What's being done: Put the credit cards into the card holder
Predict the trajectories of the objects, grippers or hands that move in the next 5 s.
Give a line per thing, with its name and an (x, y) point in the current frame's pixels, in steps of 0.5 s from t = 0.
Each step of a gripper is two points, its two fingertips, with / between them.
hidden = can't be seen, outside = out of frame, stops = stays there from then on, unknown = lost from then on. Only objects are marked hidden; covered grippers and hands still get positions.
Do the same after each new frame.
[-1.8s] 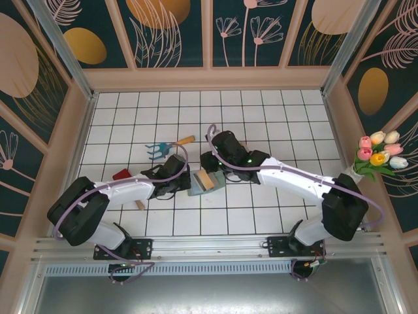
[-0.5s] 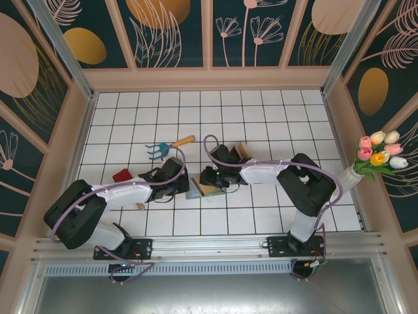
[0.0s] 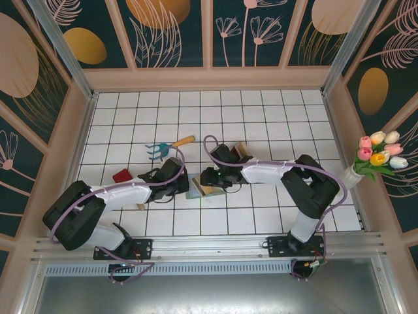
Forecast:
orange card with black stripe: (203, 184) (202, 184) (201, 185) (200, 185) (198, 186) (198, 183) (197, 183) stops
robot's right gripper: (204, 182)/(213, 183) (205, 184)/(209, 185) (208, 181)/(208, 181) (207, 182)/(207, 182) (202, 186)/(203, 186) (198, 185)/(201, 186) (199, 178)/(205, 179) (200, 180)/(205, 181) (197, 181)/(201, 181) (209, 155)/(221, 154) (225, 161)/(236, 158)

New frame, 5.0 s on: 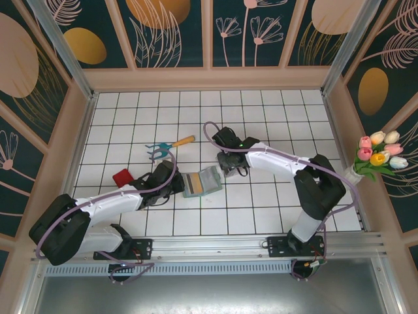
robot's right gripper: (225, 161)/(236, 158) (226, 163)/(236, 158) (228, 161)/(236, 157) (230, 161)/(238, 157) (232, 159)/(238, 157) (234, 157)/(237, 155) (230, 159)/(238, 156) (233, 157)/(237, 155) (235, 155)/(235, 154) (233, 154)/(235, 153) (233, 158)/(237, 156)

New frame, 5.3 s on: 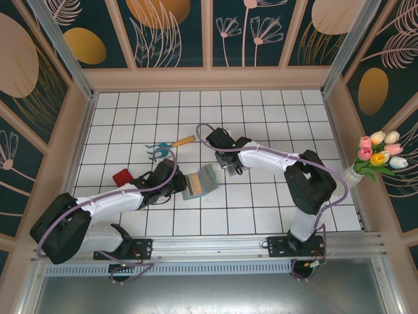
robot's right gripper: (230, 156)/(231, 156) (226, 155)/(229, 154) (226, 156)/(232, 154) (228, 156)/(234, 153) (230, 153)/(233, 152) (231, 153)/(231, 153) (228, 158)/(236, 154) (231, 156)/(236, 153) (233, 153)/(234, 152) (235, 152)/(235, 152) (237, 149)/(237, 149)

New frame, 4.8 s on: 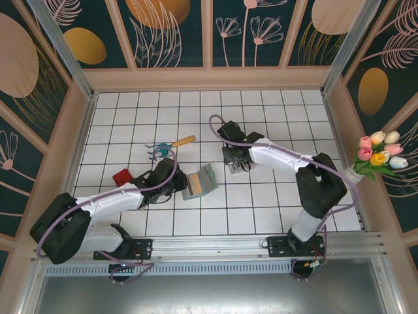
black card: hidden hidden hidden (207, 138) (203, 142) (201, 146) (203, 149) (203, 150) (199, 153) (195, 156) (195, 157)
black card: hidden hidden hidden (207, 138) (203, 142) (201, 146) (203, 149) (206, 147) (226, 144) (235, 150) (233, 155)
robot's left gripper: (183, 180)/(185, 179) (185, 175)/(187, 174) (184, 166)/(191, 162) (190, 145)/(195, 138) (196, 139)/(197, 137) (197, 144)/(197, 144) (199, 146)/(199, 145) (198, 148)/(199, 147) (195, 150)/(195, 149) (191, 155)/(191, 155) (191, 155)/(191, 155)
robot's right gripper: (235, 154)/(235, 154) (239, 148)/(240, 148) (224, 142)/(224, 142) (213, 135)/(213, 135) (209, 139)/(209, 139) (205, 146)/(208, 148) (206, 149)/(207, 150) (211, 146)/(212, 146) (230, 139)/(231, 139) (241, 152)/(241, 152) (233, 155)/(234, 155)

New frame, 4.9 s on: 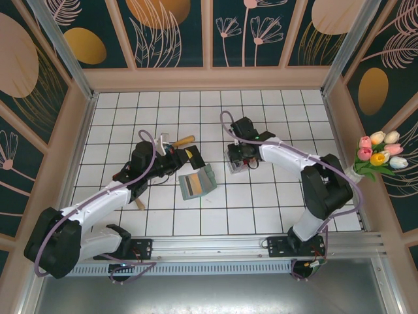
green card holder: (198, 182) (198, 182) (198, 182) (198, 182) (198, 182) (198, 182) (198, 182) (204, 181) (207, 181) stops
orange card with black stripe: (193, 184) (193, 184) (193, 184) (193, 184) (193, 184) (193, 184) (193, 184) (199, 182) (201, 181) stops
black card: (195, 157) (195, 157) (195, 158) (196, 156) (198, 155) (201, 156) (202, 170) (209, 177) (211, 177) hidden hidden
robot's left gripper: (191, 155)/(191, 155) (191, 155)/(191, 155) (190, 156)/(191, 155) (191, 154)/(192, 154) (193, 152)/(193, 152) (190, 156)/(193, 153) (172, 176)/(183, 167) (171, 187)/(184, 177) (182, 180)/(190, 173) (190, 175)/(191, 174) (191, 174)/(191, 174)
robot's right gripper: (235, 153)/(236, 153) (229, 157)/(234, 155) (228, 157)/(235, 155) (212, 143)/(224, 142) (199, 149)/(202, 150) (204, 152)/(204, 152) (196, 165)/(196, 165) (211, 170)/(211, 170) (214, 171)/(215, 171) (215, 170)/(215, 170) (210, 158)/(210, 158)

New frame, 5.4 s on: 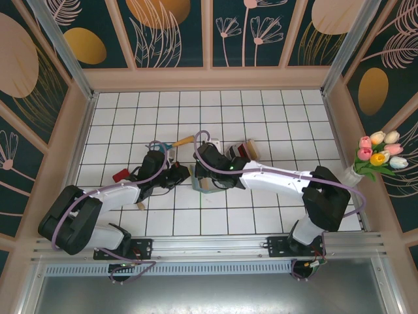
black card: hidden hidden hidden hidden hidden hidden (209, 171) (209, 177) (205, 179) (201, 181) (196, 183)
robot's left gripper: (191, 173)/(191, 173) (191, 173)/(191, 173) (191, 173)/(191, 173) (191, 173)/(191, 173) (191, 173)/(191, 173) (189, 175)/(189, 175) (186, 181)/(186, 180) stops
robot's right gripper: (202, 164)/(202, 164) (198, 164)/(198, 164) (197, 163)/(198, 163) (198, 163)/(199, 163) (203, 163)/(203, 163) (223, 163)/(223, 163) (213, 165)/(213, 165) (211, 172)/(211, 172) (208, 174)/(208, 174) (207, 177)/(207, 177) (200, 178)/(201, 179)

